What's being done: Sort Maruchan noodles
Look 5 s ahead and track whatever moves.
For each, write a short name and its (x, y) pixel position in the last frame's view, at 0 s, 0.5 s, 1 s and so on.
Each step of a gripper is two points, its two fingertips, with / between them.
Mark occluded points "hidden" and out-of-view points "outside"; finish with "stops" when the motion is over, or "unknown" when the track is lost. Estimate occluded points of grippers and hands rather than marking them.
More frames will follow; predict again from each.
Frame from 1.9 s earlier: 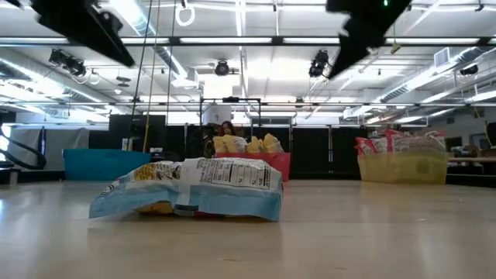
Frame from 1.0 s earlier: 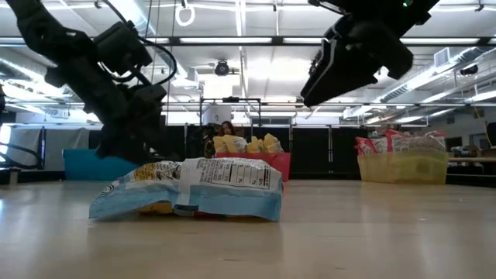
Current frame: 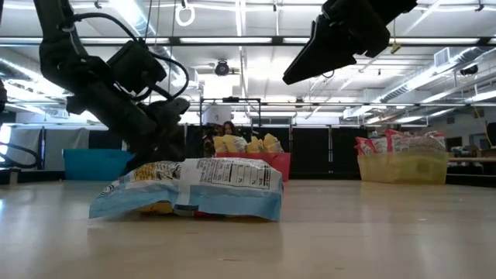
light blue ramen packet: hidden hidden hidden (105, 138) (122, 142) (129, 152) (129, 157) (129, 157) (126, 154) (124, 148) (129, 144)
blue plastic bin: (106, 165) (105, 164) (104, 163) (109, 164) (122, 165) stops
robot's left gripper: (185, 181)/(193, 173) (173, 134)/(174, 134) (121, 95)/(120, 97) (117, 121)/(116, 122) (136, 133)/(136, 134) (139, 140)/(137, 142) (136, 134)/(131, 139) (131, 145)/(130, 145) (128, 155)/(127, 155) (131, 128)/(131, 128) (133, 133)/(133, 133)
robot's right gripper: (285, 84)/(286, 79) (289, 88)/(289, 84) (290, 87)/(292, 86) (294, 85)/(294, 84) stops

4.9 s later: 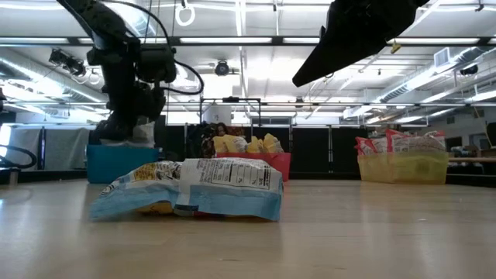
light blue ramen packet: (187, 190) (187, 190) (187, 190) (187, 190) (187, 190) (187, 190) (195, 190) (185, 189) (152, 190) (145, 189) (123, 186)
light blue ramen packet: (128, 143) (132, 152) (137, 154) stops
robot's left gripper: (131, 133)/(131, 134) (139, 139)/(138, 140) (144, 143)/(143, 146) (149, 118)/(145, 130) (152, 97)/(150, 112) (130, 125)/(129, 108) (117, 163)/(105, 139) (113, 130)/(77, 122) (96, 114)/(53, 100) (189, 139)/(170, 118) (164, 192)/(134, 170)
robot's right gripper: (295, 86)/(295, 86) (295, 86)/(295, 86) (295, 85)/(295, 87) (296, 86)/(295, 86) (281, 57)/(279, 59) (284, 104)/(270, 94) (308, 186)/(283, 162) (221, 180)/(213, 158) (154, 134)/(154, 129) outside/(305, 10) (321, 1)/(312, 16)

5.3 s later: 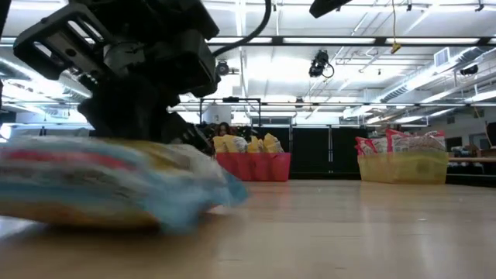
light blue ramen packet: (106, 184) (136, 152) (141, 88) (142, 106) (147, 126) (152, 145) (143, 147) (143, 154) stops
light blue ramen packet: hidden hidden (139, 155) (139, 155) (141, 155) (143, 155) (142, 155) hidden hidden hidden (150, 154)
blue plastic bin: hidden (133, 165) (133, 165) (133, 165) (143, 165) (154, 165) (143, 165) (139, 165) (137, 165) stops
robot's left gripper: (141, 188)/(130, 182) (149, 120)/(148, 120) (140, 68)/(140, 68) (143, 91)/(143, 91) (138, 121)/(138, 121) (155, 127)/(155, 127) (143, 132)/(143, 134) (134, 125)/(136, 131) (135, 158)/(140, 159) (131, 165)/(131, 165) (125, 168)/(131, 169)
robot's right gripper: (319, 6)/(311, 20) (317, 6)/(310, 20) (314, 4)/(310, 20) outside/(317, 15) (379, 30)/(363, 46) (394, 37)/(376, 55) (395, 31)/(376, 53) (400, 30)/(379, 53) (396, 31)/(376, 55) (419, 27)/(396, 59) (399, 42)/(377, 67)

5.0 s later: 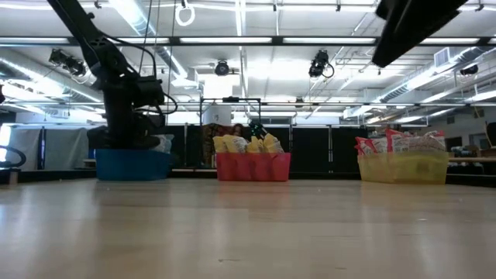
light blue ramen packet: hidden hidden hidden hidden (350, 180) (295, 174) (254, 174) (247, 173) (252, 174) (256, 175) (246, 173)
robot's left gripper: (125, 168)/(131, 169) (128, 146)/(137, 146) (146, 94)/(150, 87) (137, 60)/(135, 48) (134, 56)/(131, 43) (123, 92)/(116, 80) (152, 118)/(150, 98) (200, 130)/(203, 115) (229, 182)/(237, 172) (238, 161)/(239, 136) (226, 186)/(235, 170)
robot's right gripper: (399, 42)/(377, 67) (448, 2)/(405, 44) outside outside (319, 149)/(330, 163) (323, 147)/(325, 137) (284, 156)/(283, 150) (257, 134)/(259, 131) (310, 102)/(306, 98) (316, 104)/(312, 100) (316, 105)/(313, 102)

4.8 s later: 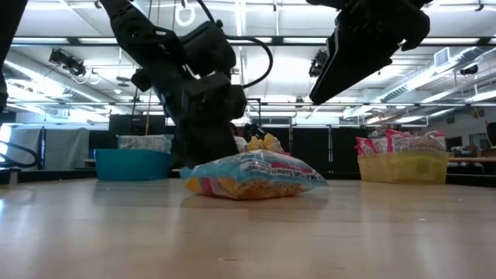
light blue ramen packet: (143, 155) (143, 155) (143, 155) (143, 155) (143, 155) (146, 155) (147, 155) (147, 155) (127, 155) (119, 155) (116, 155)
light blue ramen packet: (253, 176) (234, 168) (215, 160) (129, 102) (135, 138) (141, 148) (143, 156) (143, 156) (124, 155) (117, 155) (114, 155)
blue plastic bin: (133, 165) (133, 165) (133, 165) (133, 165) (133, 165) (137, 165) (139, 165) (139, 165) (128, 164) (121, 164) (116, 164)
robot's left gripper: (229, 182)/(236, 166) (250, 190)/(255, 182) (207, 141)/(207, 141) (128, 85)/(128, 85) (139, 121)/(139, 121) (152, 129)/(152, 130) (146, 140)/(144, 144) (135, 137)/(141, 140) (136, 164)/(138, 164) (136, 161)/(137, 161) (111, 159)/(116, 158)
robot's right gripper: (315, 104)/(313, 101) (314, 104)/(312, 101) (318, 107)/(315, 104) (314, 106)/(312, 103) (317, 106)/(315, 104) (318, 104)/(316, 103) (324, 104)/(321, 104) (326, 105)/(322, 106) (327, 102)/(324, 104) stops

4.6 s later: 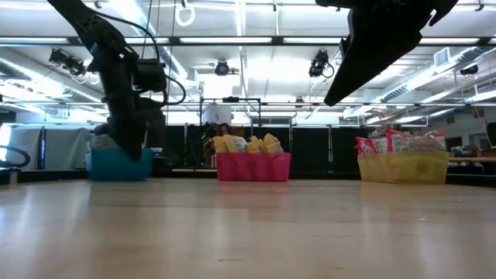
blue plastic bin: (120, 164) (115, 164) (111, 164) (106, 164) (103, 164) (104, 164) (106, 164) (108, 164) stops
robot's left gripper: (134, 161)/(136, 161) (108, 154)/(115, 153) (112, 137)/(124, 136) (107, 148)/(114, 148) (95, 178)/(95, 178) (100, 172)/(102, 172) (100, 169)/(103, 169) (107, 155)/(124, 152) (109, 99)/(123, 92) (47, 80)/(43, 58) outside
robot's right gripper: (331, 102)/(328, 106) (331, 102)/(328, 106) (317, 105)/(315, 106) (301, 108)/(302, 108) (304, 107)/(303, 107) (304, 107)/(303, 107) (313, 102)/(311, 105) (295, 101)/(296, 99) (273, 75)/(275, 74) stops

